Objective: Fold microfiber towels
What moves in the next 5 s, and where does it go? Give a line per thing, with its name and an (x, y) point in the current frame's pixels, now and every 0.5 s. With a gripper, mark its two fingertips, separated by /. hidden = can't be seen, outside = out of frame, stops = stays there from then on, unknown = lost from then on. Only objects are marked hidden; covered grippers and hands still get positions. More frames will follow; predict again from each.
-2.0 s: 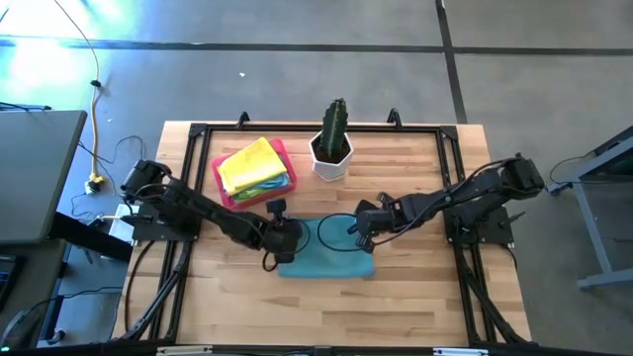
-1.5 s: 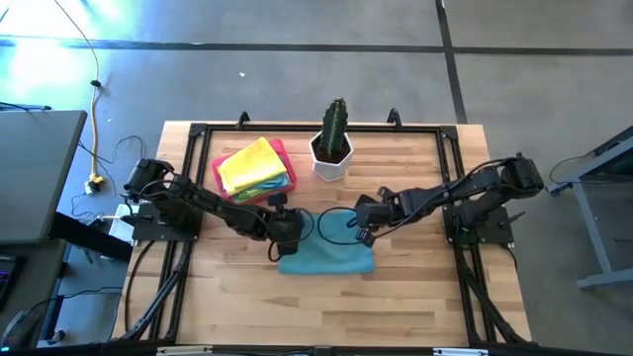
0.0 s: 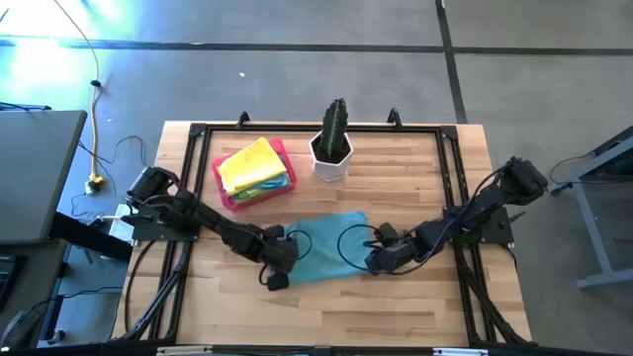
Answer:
blue microfiber towel: (325, 247) (330, 254) (331, 255) (355, 258) (352, 261) (342, 264) (335, 271) (330, 276) stops
robot's left gripper: (286, 259)/(286, 267) (294, 267)/(295, 275) (296, 267)/(297, 275) (296, 264)/(296, 273) (291, 259)/(290, 268) (277, 256)/(276, 265) (269, 261)/(267, 271) (269, 261)/(268, 271) (278, 282)/(276, 292) (303, 306)/(299, 316) (315, 302)/(311, 312)
robot's right gripper: (367, 257)/(376, 251) (371, 271)/(378, 265) (378, 267)/(379, 267) (408, 257)/(408, 257) (388, 253)/(388, 253) (348, 275)/(348, 275) (335, 292)/(335, 292) (317, 305)/(321, 296) (344, 310)/(343, 298) (350, 315)/(349, 304) (345, 311)/(344, 301)

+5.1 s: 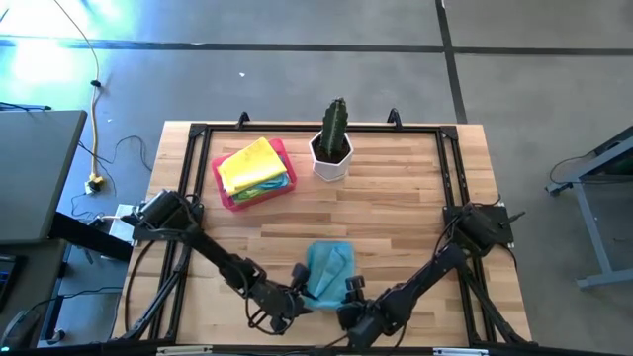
blue microfiber towel: (329, 275) (324, 262) (320, 253) (317, 256) (315, 259) (312, 223) (311, 179) (304, 148) (289, 130) (289, 130) (299, 148)
robot's left gripper: (317, 301)/(312, 311) (315, 289)/(311, 299) (314, 274)/(310, 285) (310, 281)/(309, 283) (304, 284)/(303, 284) (315, 245)/(315, 245) (308, 168)/(308, 168) (300, 127)/(300, 127) (294, 120)/(294, 120) (289, 121)/(289, 121) (313, 127)/(313, 127)
robot's right gripper: (343, 310)/(342, 299) (321, 291)/(321, 281) (318, 294)/(317, 284) (317, 293)/(316, 282) (330, 283)/(330, 272) (348, 271)/(349, 259) (355, 262)/(355, 251) (354, 261)/(355, 249) (356, 259)/(357, 248) (359, 258)/(360, 247) (362, 264)/(363, 253)

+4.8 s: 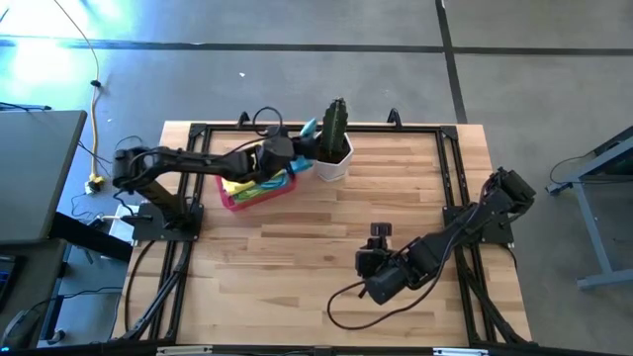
blue microfiber towel: (302, 145) (295, 152) (275, 148) (257, 166) (251, 166) stops
robot's left gripper: (307, 136)/(307, 136) (305, 136)/(305, 136) (263, 139)/(263, 139) (230, 164)/(231, 165) (217, 163)/(225, 169) (223, 159)/(229, 167) (224, 179)/(227, 187) (252, 196)/(255, 205) (252, 191)/(257, 198) (248, 191)/(253, 197) (251, 195)/(255, 202)
robot's right gripper: (361, 260)/(361, 248) (365, 269)/(365, 258) (365, 270)/(365, 258) (363, 268)/(364, 256) (366, 265)/(367, 254) (385, 219)/(388, 208) (387, 207)/(389, 197) (391, 201)/(393, 192) (389, 203)/(391, 194) (391, 195)/(394, 187) (391, 195)/(394, 187)

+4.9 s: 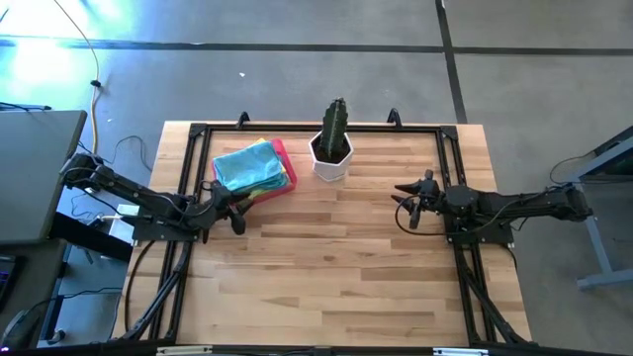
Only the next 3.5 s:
robot's left gripper: (251, 196)/(255, 202) (248, 185)/(252, 190) (238, 165)/(243, 168) (220, 147)/(226, 148) (214, 143)/(220, 143) stops
robot's right gripper: (391, 195)/(394, 187) (393, 193)/(396, 185) (395, 183)/(399, 176) (407, 161)/(413, 156) (412, 155)/(419, 151) stops

